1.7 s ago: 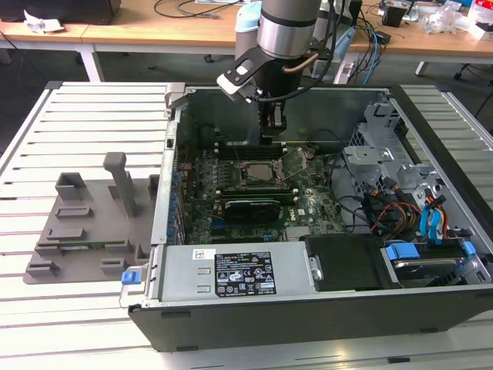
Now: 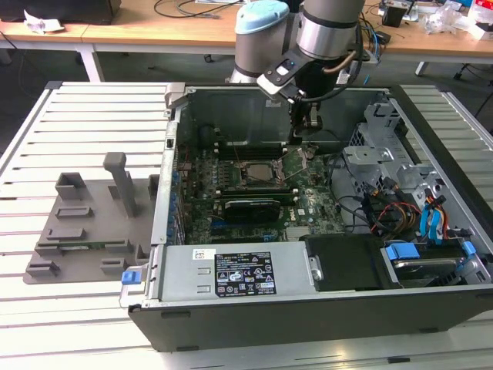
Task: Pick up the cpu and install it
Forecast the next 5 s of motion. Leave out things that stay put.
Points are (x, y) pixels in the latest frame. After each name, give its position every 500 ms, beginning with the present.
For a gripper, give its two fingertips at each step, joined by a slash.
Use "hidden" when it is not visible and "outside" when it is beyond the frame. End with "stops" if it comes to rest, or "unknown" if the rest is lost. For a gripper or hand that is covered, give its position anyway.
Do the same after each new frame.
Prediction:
gripper: (292, 143)/(292, 143) (299, 143)/(299, 143) (306, 143)/(306, 143) (317, 143)/(317, 143) (324, 143)/(324, 142) (328, 143)/(328, 142) (326, 144)/(326, 144) (323, 147)/(323, 147) (322, 150)/(322, 150) (321, 153)/(321, 153) (315, 156)/(315, 156)

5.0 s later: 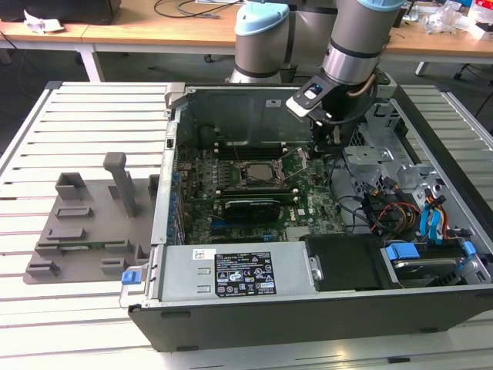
metal CPU socket retention bracket: (292, 163) (292, 163) (291, 163) (291, 163) (290, 162) (288, 161) (284, 161) (283, 160) stops
gripper: (315, 156)/(315, 156) (310, 157)/(309, 157) (308, 157)/(308, 157) (306, 157)/(306, 157) (304, 157)/(304, 157) (302, 157)/(302, 157) (299, 157)/(299, 157) (297, 158)/(297, 157) (296, 158)/(295, 157) stops

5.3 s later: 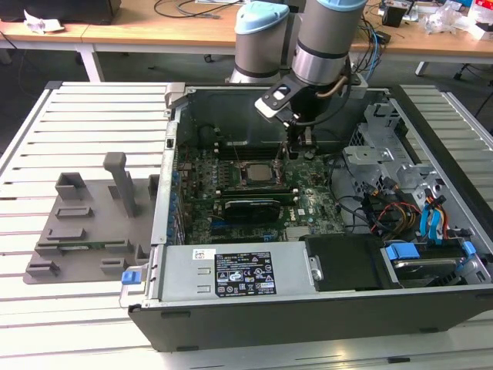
metal CPU socket retention bracket: (280, 160) (279, 160) (277, 160) (268, 166) (260, 173) stops
gripper: (291, 158)/(291, 157) (288, 158)/(288, 158) (286, 158)/(286, 158) (284, 158)/(284, 158) (282, 158)/(282, 158) (277, 159)/(277, 159) (268, 160)/(268, 160) (261, 161)/(261, 161) (256, 161)/(256, 161) (252, 163)/(252, 162) (250, 166)/(250, 166)

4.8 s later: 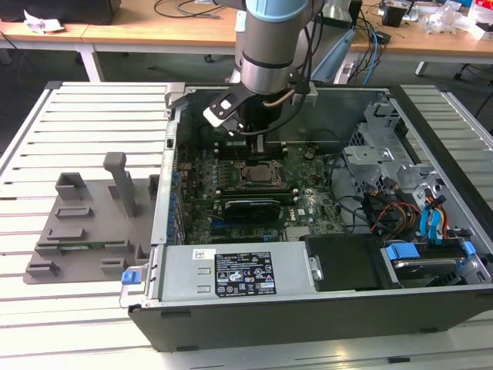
gripper: (250, 164)/(250, 164) (250, 168)/(250, 167) (248, 170)/(248, 170) (249, 171)/(249, 171) (257, 171)/(257, 171) (259, 167)/(259, 167) (261, 166)/(261, 165) (262, 160)/(262, 160) (263, 152)/(263, 152) (264, 146)/(264, 146) (264, 145)/(264, 145)

